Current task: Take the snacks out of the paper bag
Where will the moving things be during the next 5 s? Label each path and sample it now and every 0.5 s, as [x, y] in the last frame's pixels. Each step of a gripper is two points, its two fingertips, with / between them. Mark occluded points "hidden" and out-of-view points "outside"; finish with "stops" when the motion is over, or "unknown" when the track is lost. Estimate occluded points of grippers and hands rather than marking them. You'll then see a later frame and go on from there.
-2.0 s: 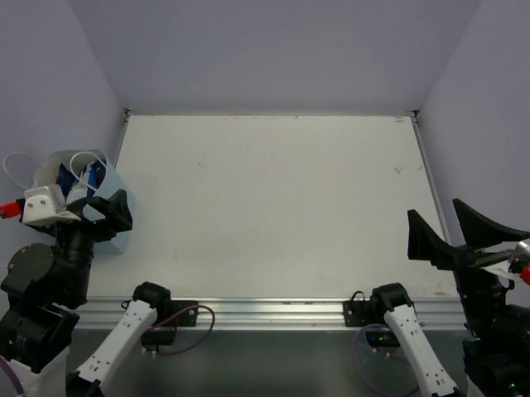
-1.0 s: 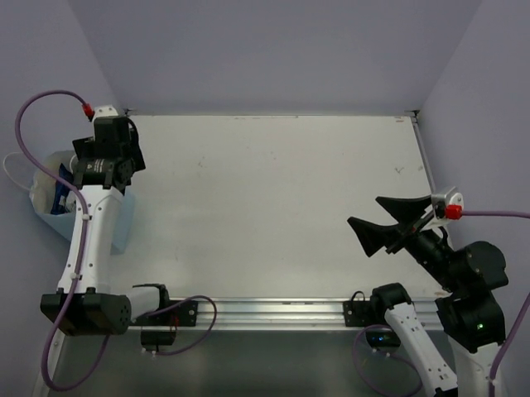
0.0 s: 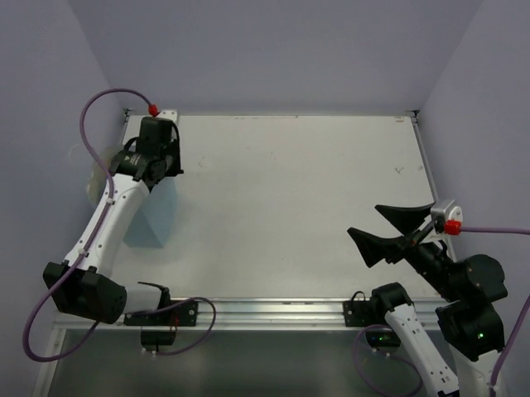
light blue paper bag: [135, 194] [203, 184] [204, 184] [204, 184] [204, 184] [204, 183] [216, 180] [226, 190] stops
blue and white snack bag: hidden hidden [206, 176] [206, 176] [206, 176] [208, 177] [220, 179] [229, 190] [233, 195] [235, 197] [250, 176]
blue Burts chip bag: hidden hidden hidden [188, 165] [188, 165] [190, 166] [205, 164] [211, 176] [216, 179] [222, 177] [220, 172]
red Doritos bag: hidden hidden [222, 181] [222, 181] [222, 181] [223, 181] [235, 190] [245, 198] hidden hidden hidden
robot's left gripper: [174, 167]/[174, 167] [234, 170]/[241, 172] [219, 157]/[250, 164] [151, 146]/[187, 143] [152, 161]/[171, 158] [175, 156]/[175, 156] [195, 148]/[195, 148] [204, 161]/[204, 161] [209, 165]/[209, 165] [216, 165]/[216, 165] [213, 166]/[213, 166]
robot's right gripper: [350, 226]/[375, 204] [353, 222]/[381, 202] [359, 221]/[389, 202] [360, 222]/[390, 203] [349, 228]/[374, 207] [344, 230]/[368, 206] [304, 192]/[324, 173] [216, 163]/[244, 151] [236, 193]/[264, 194] [246, 193]/[250, 194] [254, 169]/[254, 169]

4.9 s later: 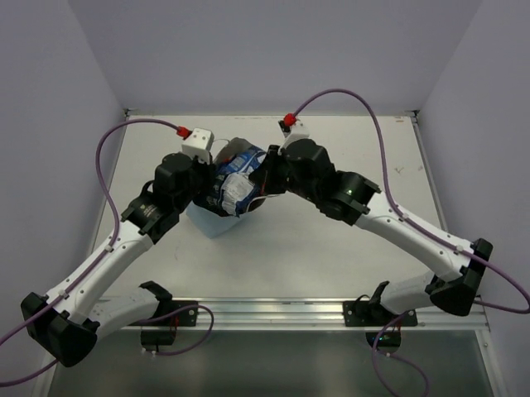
blue and white snack bag: [241, 183] [312, 126] [305, 171] [302, 187] stops
blue Burts chip bag: [220, 172] [218, 172] [218, 172] [218, 173] [217, 179] [216, 181] [224, 178] [271, 146] [341, 129] [345, 151] [342, 162]
teal Fox's candy bag: hidden [215, 191] [215, 191] [216, 192] [219, 194] [220, 195] [221, 197] [220, 196] [214, 192] [208, 183] [208, 186]
green and yellow snack bag: hidden [223, 196] [223, 196] [223, 196] [227, 198] [229, 199] [228, 200] [228, 200] [221, 198] [213, 191] [214, 194]
red Doritos bag: hidden [238, 199] [238, 199] [238, 200] [241, 204] [242, 206] [243, 207] [243, 207] [235, 206] [225, 204] [228, 204]
robot's left gripper: [214, 166]/[214, 166] [209, 166]/[209, 166] [208, 167]/[208, 167] [208, 167]/[208, 167] [208, 163]/[208, 163] [211, 163]/[211, 163] [211, 163]/[211, 163] [207, 163]/[207, 163] [200, 156]/[200, 156] [198, 144]/[198, 144] [205, 163]/[205, 163]
robot's right gripper: [251, 175]/[251, 175] [324, 126]/[324, 126] [310, 166]/[311, 166] [304, 164]/[327, 168] [243, 157]/[267, 157] [219, 183]/[243, 188] [223, 185]/[227, 186] [251, 155]/[251, 155] [346, 131]/[347, 131] [348, 151]/[349, 152] [356, 157]/[377, 171]

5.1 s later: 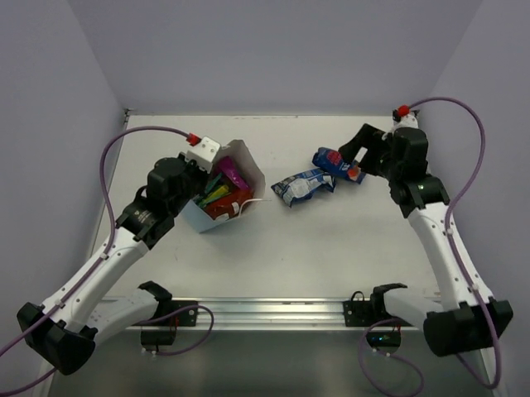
teal Fox's candy bag: [209, 187] [214, 192] [216, 194] [215, 194] [215, 195] [215, 195] [215, 195] [217, 187] [257, 188] [326, 199] [322, 244]
robot's right gripper: [341, 149]/[364, 158] [238, 190]/[258, 178] [247, 216]/[267, 206] [232, 188]/[254, 181] [220, 194]/[237, 198] [215, 187]/[228, 193] [221, 185]/[222, 185] [220, 176]/[220, 176] [246, 150]/[247, 151] [352, 155]/[353, 155] [319, 214]/[322, 214]

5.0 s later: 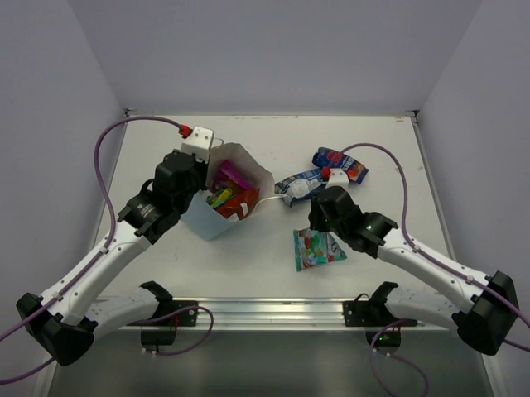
green and yellow snack bag: [220, 197] [220, 197] [219, 198] [220, 197] [219, 196] [219, 193] [223, 182] [270, 154] [321, 188] [350, 225] [350, 224]
robot's left gripper: [200, 162]/[200, 162] [205, 161]/[205, 161] [209, 162]/[209, 162] [214, 165]/[214, 165] [216, 168]/[216, 168] [211, 168]/[211, 168] [205, 167]/[205, 167] [198, 166]/[198, 166] [195, 166]/[195, 166] [196, 165]/[196, 165] [201, 156]/[201, 156]
robot's right gripper: [309, 216]/[319, 215] [264, 167]/[287, 164] [218, 194]/[240, 198] [212, 192]/[233, 200] [220, 194]/[221, 194] [223, 189]/[224, 189] [224, 167]/[225, 167] [279, 128]/[280, 128] [342, 179]/[342, 179] [301, 171]/[321, 170] [231, 184]/[249, 172]

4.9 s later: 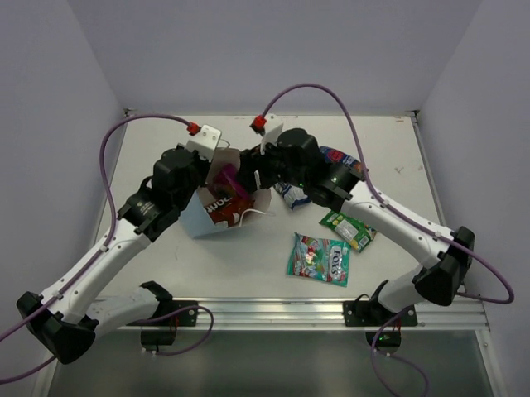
light blue paper bag: [224, 194] [223, 194] [220, 195] [220, 195] [218, 196] [218, 194] [216, 192] [212, 190] [212, 190] [216, 192] [225, 196]
purple candy bag: [231, 182] [230, 180] [229, 181] [229, 180] [236, 171] [297, 142] [380, 162] [385, 185] stops
red Doritos bag: [229, 208] [228, 208] [225, 211] [226, 217] [223, 216] [229, 198] [227, 198] [224, 199] [221, 201] [219, 209] [224, 212]
robot's left gripper: [201, 156]/[201, 156] [204, 157]/[204, 157] [205, 162]/[205, 162] [204, 159]/[204, 159] [203, 163]/[203, 163] [185, 165]/[185, 165] [185, 163]/[185, 163] [187, 162]/[187, 162] [188, 166]/[188, 166] [197, 158]/[197, 158] [207, 164]/[207, 164]
robot's right gripper: [235, 178]/[254, 166] [225, 191]/[243, 178] [231, 186]/[234, 184] [236, 185]/[237, 185] [232, 171]/[232, 170] [318, 124]/[319, 124] [391, 157]/[392, 157] [360, 153]/[386, 166] [236, 173]/[261, 154] [229, 200]/[242, 171] [231, 212]/[240, 188]

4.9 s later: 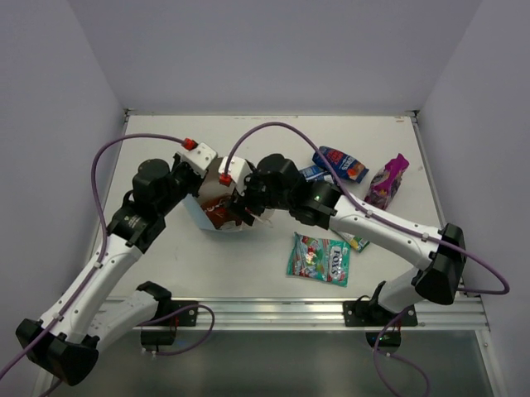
light blue paper bag: [224, 196] [228, 198] [228, 199] [224, 199] [226, 200] [229, 200] [219, 193] [202, 181] [194, 175] [196, 171] [192, 171]
red Doritos bag: [224, 212] [225, 212] [226, 213] [224, 215] [224, 215] [226, 210] [232, 179] [250, 143] [269, 154] [259, 190] [260, 199]
robot's left gripper: [207, 163]/[207, 163] [207, 167]/[207, 167] [208, 167]/[208, 167] [211, 166]/[211, 166] [214, 168]/[214, 168] [214, 168]/[214, 168] [208, 170]/[208, 170] [191, 162]/[191, 162] [166, 154]/[166, 154] [169, 152]/[169, 152] [145, 144]/[178, 141]
robot's right gripper: [230, 212]/[239, 187] [229, 205]/[239, 180] [234, 201]/[243, 179] [234, 230]/[241, 204] [232, 228]/[237, 204] [236, 209]/[236, 208] [244, 172]/[244, 171] [292, 126]/[293, 125] [288, 149]/[289, 149] [262, 201]/[273, 191] [267, 192]/[294, 173]

